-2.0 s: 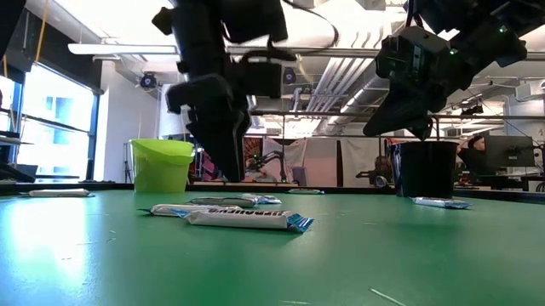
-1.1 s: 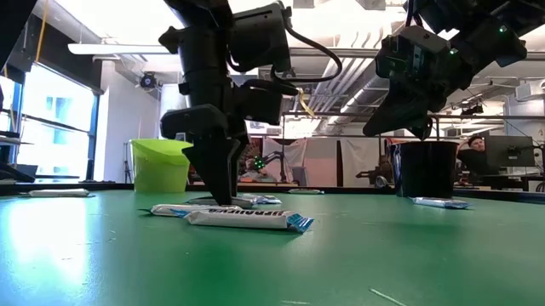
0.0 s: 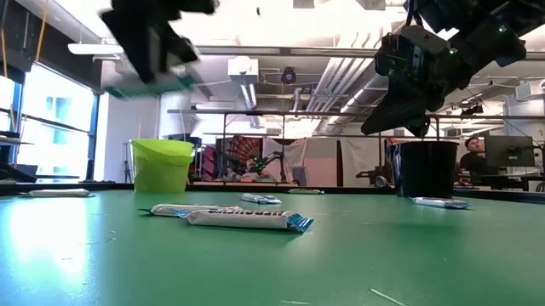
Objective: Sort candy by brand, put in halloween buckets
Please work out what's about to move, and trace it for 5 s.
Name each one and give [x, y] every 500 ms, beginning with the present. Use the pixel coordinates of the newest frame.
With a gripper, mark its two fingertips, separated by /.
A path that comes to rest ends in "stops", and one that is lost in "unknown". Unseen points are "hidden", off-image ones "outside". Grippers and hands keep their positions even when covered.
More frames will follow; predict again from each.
white candy bar with blue ends: [150, 85] [36, 24] hidden hidden hidden hidden hidden hidden hidden hidden hidden
robot's left gripper: [163, 94]/[154, 87] outside outside outside outside outside [135, 91]/[104, 66] [222, 164]/[205, 160] [216, 201]/[194, 207] [211, 222]/[188, 230] [192, 216]/[179, 219]
robot's right gripper: [363, 133]/[363, 133] [360, 131]/[360, 131] [354, 126]/[354, 126] [351, 124]/[351, 124] [352, 125]/[352, 125] [351, 124]/[351, 124] [354, 122]/[355, 126] [356, 121]/[360, 135] [359, 125]/[362, 138] [361, 129]/[365, 141] [361, 129]/[365, 141]

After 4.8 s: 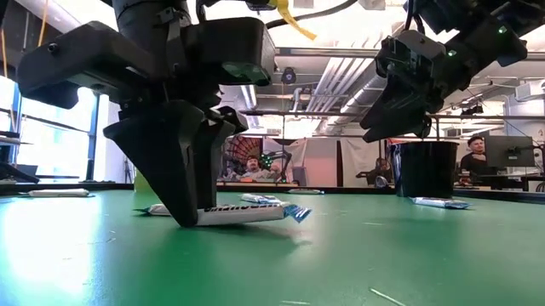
white Hershey's bar with blue ends: [242, 214] [229, 222] [227, 222] [226, 222] [224, 223] [209, 222] [211, 222] [208, 222] [206, 222] stops
robot's left gripper: [194, 226]/[180, 230] [188, 184]/[178, 185] [178, 158]/[173, 156] [158, 208]/[151, 199] [165, 209]/[160, 201] [163, 202]/[158, 196] [188, 199]/[187, 186] [165, 218]/[163, 204] [160, 225]/[159, 224] [172, 191]/[172, 191] [125, 158]/[125, 158]
robot's right gripper: [361, 129]/[365, 141] [361, 129]/[365, 141] [361, 129]/[365, 141] [363, 128]/[366, 141] [364, 128]/[366, 141] [370, 125]/[371, 139] [371, 125]/[373, 139] [372, 128]/[374, 141] [373, 128]/[374, 142] [383, 123]/[382, 129] [362, 67]/[362, 67]

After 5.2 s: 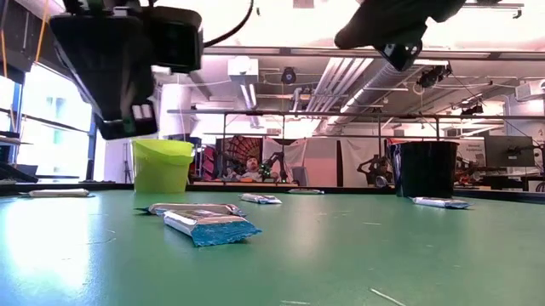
white Hershey's bar with blue ends: [209, 226] [209, 226] [209, 226] [212, 224] [216, 214] [221, 203] [224, 201] [226, 199] [223, 189] [221, 180] [203, 123]
robot's left gripper: [117, 119]/[117, 119] [98, 165]/[95, 152] [132, 222]/[133, 196] [176, 220]/[183, 197] [182, 224]/[188, 200] [219, 208]/[226, 182] [233, 195]/[237, 158] [234, 184]/[235, 160] [234, 196]/[233, 164] [244, 175]/[244, 173] [228, 116]/[227, 114]
robot's right gripper: [341, 49]/[341, 49] [257, 112]/[257, 112] [248, 198]/[248, 198] [239, 223]/[239, 223] [229, 235]/[229, 235] [230, 236]/[230, 236] [231, 237]/[231, 237] [231, 237]/[231, 237] [228, 235]/[228, 235] [213, 215]/[216, 214] [199, 126]/[199, 126]

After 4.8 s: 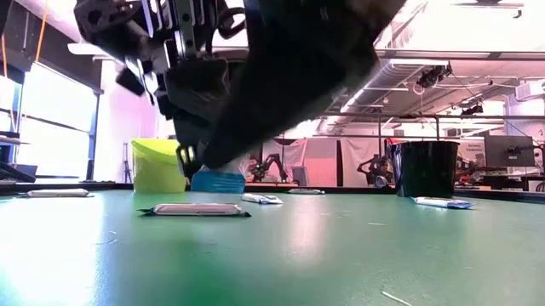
white Hershey's bar with blue ends: [221, 155] [175, 75] [36, 24] hidden hidden hidden hidden hidden hidden hidden hidden
robot's left gripper: [242, 140]/[242, 137] [198, 64]/[198, 62] outside outside outside outside outside outside [6, 25]/outside [101, 43]/[104, 23] [132, 62]/[138, 49]
robot's right gripper: [213, 171]/[214, 172] [181, 118]/[181, 118] [172, 107]/[172, 107] [183, 101]/[183, 101] [191, 116]/[191, 116] [205, 131]/[205, 131] [206, 132]/[206, 132] [312, 151]/[312, 151] [355, 135]/[355, 135] [436, 171]/[440, 172] [400, 186]/[429, 191]

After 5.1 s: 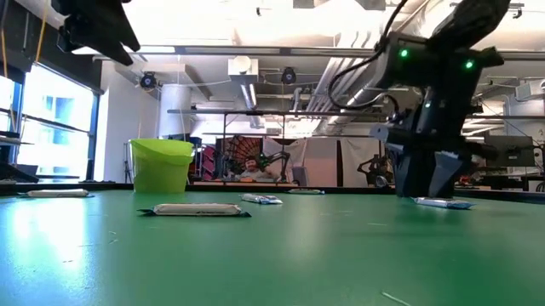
white candy bar with blue ends: [442, 203] [469, 204] [484, 205] [490, 206] [490, 206] [470, 203] [446, 195] [380, 151] [323, 191] [310, 205] [310, 205]
robot's left gripper: [133, 63]/[139, 51] [133, 64]/[139, 52] [133, 64]/[139, 51] [132, 64]/[137, 51] [131, 64]/[137, 51] [131, 64]/[137, 51] [131, 64]/[137, 51] [133, 62]/[137, 49] [216, 49]/[218, 30] [236, 69]/[239, 45] [211, 80]/[211, 48]
robot's right gripper: [400, 195]/[430, 199] [412, 206]/[423, 207] [403, 191]/[404, 191] [462, 185]/[447, 183] [466, 214]/[443, 207] [459, 213]/[456, 212] [436, 198]/[436, 198] [380, 130]/[380, 130] [321, 38]/[321, 38] [333, 71]/[334, 74] [313, 158]/[316, 167]

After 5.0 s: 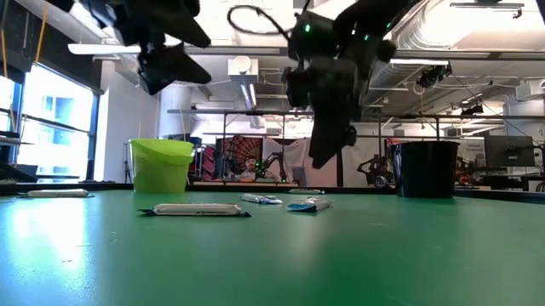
white candy bar with blue ends: [310, 205] [310, 205] [311, 206] [312, 208] [312, 208] [312, 208] [310, 208] [293, 207] [272, 207] [263, 207] [263, 203]
robot's left gripper: [211, 80]/[211, 48] [192, 77]/[190, 41] [191, 78]/[189, 42] [191, 86]/[191, 53] [198, 121]/[208, 93] [237, 165]/[253, 141] [252, 204]/[274, 177] [260, 208]/[283, 180] [259, 209]/[282, 183] [259, 208]/[280, 180] [258, 201]/[278, 173]
robot's right gripper: [313, 158]/[316, 167] [317, 190]/[318, 201] [317, 205]/[317, 210] [308, 190]/[308, 190] [310, 148]/[310, 148] [333, 189]/[333, 189] [333, 209]/[333, 209] [311, 211]/[311, 211] [287, 211]/[287, 211] [288, 225]/[288, 225] [293, 230]/[293, 230]

